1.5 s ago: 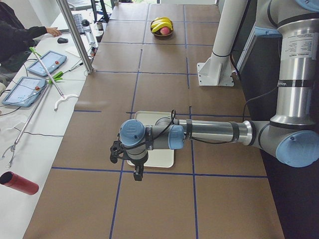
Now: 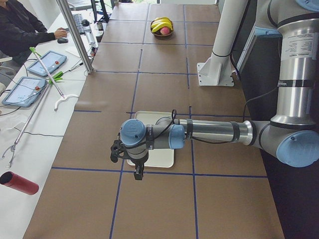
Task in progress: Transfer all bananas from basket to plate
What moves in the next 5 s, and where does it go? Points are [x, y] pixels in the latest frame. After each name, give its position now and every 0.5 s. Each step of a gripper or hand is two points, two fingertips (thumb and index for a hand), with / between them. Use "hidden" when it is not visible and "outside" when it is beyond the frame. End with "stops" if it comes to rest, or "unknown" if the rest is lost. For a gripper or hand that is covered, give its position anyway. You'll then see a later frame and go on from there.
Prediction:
yellow banana: [161, 22] [161, 22] [161, 22] [161, 22] [161, 22] [161, 22] [161, 22] [160, 21] [158, 20] [159, 25] [160, 35]
hand on the left: [64, 31]/[68, 33] [64, 31]/[68, 33] [65, 30]/[69, 32] [63, 31]/[67, 33] [62, 32]/[65, 34] [61, 32]/[63, 35] [59, 33]/[61, 36] [60, 32]/[61, 36] [60, 32]/[62, 35] [62, 32]/[64, 35] [64, 32]/[67, 34]
robot's left gripper: [141, 175]/[144, 157] [141, 171]/[144, 153] [141, 171]/[144, 152] [141, 171]/[144, 152] [142, 171]/[144, 153] [142, 171]/[145, 153] [142, 172]/[145, 153] [142, 171]/[144, 153] [140, 169]/[143, 151] [133, 147]/[137, 130] [134, 111]/[133, 95]
robot's right gripper: outside [162, 8]/[161, 5] [163, 18]/[163, 15] [166, 22]/[166, 19] [168, 25]/[167, 21] [168, 26]/[167, 22] [168, 26]/[167, 23] [168, 24]/[168, 22] [167, 18]/[167, 17] [163, 24]/[163, 24] [164, 34]/[164, 34]

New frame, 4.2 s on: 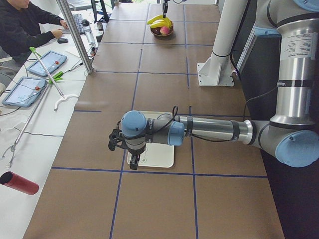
yellow banana: [158, 19] [159, 29] [160, 38] [163, 43] [166, 44] [166, 45] [165, 46] [164, 47] [156, 76] [144, 115] [144, 132]
hand on the left: [60, 32]/[62, 35] [63, 32]/[65, 34] [65, 31]/[69, 33] stops
robot's left gripper: [136, 165]/[141, 147] [134, 134]/[136, 119] [135, 98]/[133, 83] [143, 62]/[137, 48] [156, 52]/[150, 39] [160, 49]/[155, 37] [160, 46]/[159, 41] [158, 49]/[156, 44] [144, 74]/[143, 70] [136, 118]/[136, 114] [142, 144]/[141, 139]
robot's right gripper: [165, 19]/[165, 18] [163, 27]/[163, 27] [166, 39]/[167, 39] [172, 45]/[172, 46] [173, 44]/[173, 45] [174, 45]/[174, 45] [174, 44]/[174, 45] [175, 39]/[175, 42] [174, 36]/[174, 39] [170, 37]/[170, 39] [168, 38]/[169, 38]

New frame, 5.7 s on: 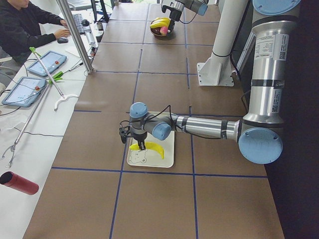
yellow banana: [149, 147] [147, 152] stops
robot's left gripper: [142, 152]/[141, 147] [141, 155]/[139, 147] [140, 150]/[138, 137] [141, 134]/[138, 121] [142, 125]/[140, 112] [143, 121]/[141, 108] stops
robot's right gripper: [168, 37]/[169, 37] [168, 37]/[169, 38] [166, 35]/[167, 35] [163, 27]/[163, 24] [165, 20]/[165, 16] [167, 18]/[166, 13] [168, 19]/[168, 15] [168, 21]/[168, 16] [169, 22]/[169, 18] stops

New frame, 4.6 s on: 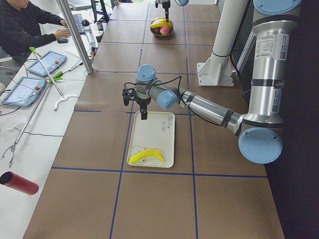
yellow banana: [162, 21] [161, 19] [160, 16] [159, 18] [159, 26] [159, 33] [161, 36] [164, 40] [166, 42] stops
robot's left gripper: [143, 119]/[142, 106] [143, 119]/[142, 106] [143, 119]/[142, 106] [144, 119]/[142, 106] [145, 103]/[142, 90] [152, 76]/[148, 64] [160, 58]/[154, 45] [161, 51]/[156, 38] [163, 48]/[159, 36] [164, 46]/[162, 39] [163, 45]/[162, 40]
robot's right gripper: [169, 23]/[168, 19] [168, 23]/[168, 21] [167, 21]/[166, 19] [163, 11]/[163, 10] [161, 17]/[161, 16] [165, 32]/[165, 32] [173, 41]/[173, 42] [177, 44]/[176, 45] [177, 44]/[177, 45] [177, 44]/[177, 45] [177, 42]/[177, 44]

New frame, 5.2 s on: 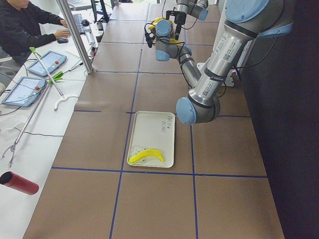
yellow banana: [166, 42] [157, 64] [150, 86] [150, 107] [149, 129] [149, 140] [149, 143] stops
robot's left gripper: [162, 45]/[161, 40] [153, 56]/[152, 52] [141, 93]/[141, 89] [146, 125]/[145, 121] [144, 137]/[143, 133] [141, 143]/[140, 138] [141, 142]/[140, 129] [143, 124]/[143, 111] [146, 111]/[145, 99] [147, 109]/[146, 96] [148, 108]/[147, 96]
robot's right gripper: [177, 41]/[177, 43] [177, 37]/[176, 40] [174, 34]/[174, 37] [172, 33]/[171, 37] [171, 32]/[171, 36] [170, 31]/[170, 35] [165, 29]/[166, 31] [161, 28]/[161, 26] [164, 22]/[163, 18] [166, 17]/[165, 14] [166, 18]/[166, 15]

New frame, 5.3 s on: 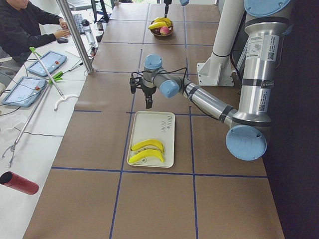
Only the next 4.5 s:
yellow banana: [163, 20] [162, 19] [161, 17] [160, 16] [154, 16] [151, 20] [155, 31] [159, 42] [163, 51] [163, 51]
robot's left gripper: [148, 108]/[147, 96] [148, 108]/[147, 96] [148, 109]/[146, 97] [148, 109]/[146, 97] [147, 105]/[146, 93] [147, 87]/[144, 75] [153, 69]/[149, 56] [157, 59]/[152, 47] [158, 56]/[154, 44] [161, 54]/[157, 43]
robot's right gripper: [167, 19]/[167, 16] [167, 20]/[167, 18] [167, 21]/[167, 19] [166, 16]/[166, 15] [162, 11]/[161, 11] [154, 22]/[154, 22] [158, 40]/[158, 40] [168, 51]/[167, 50] [171, 51]/[170, 51] [172, 51]/[171, 50]

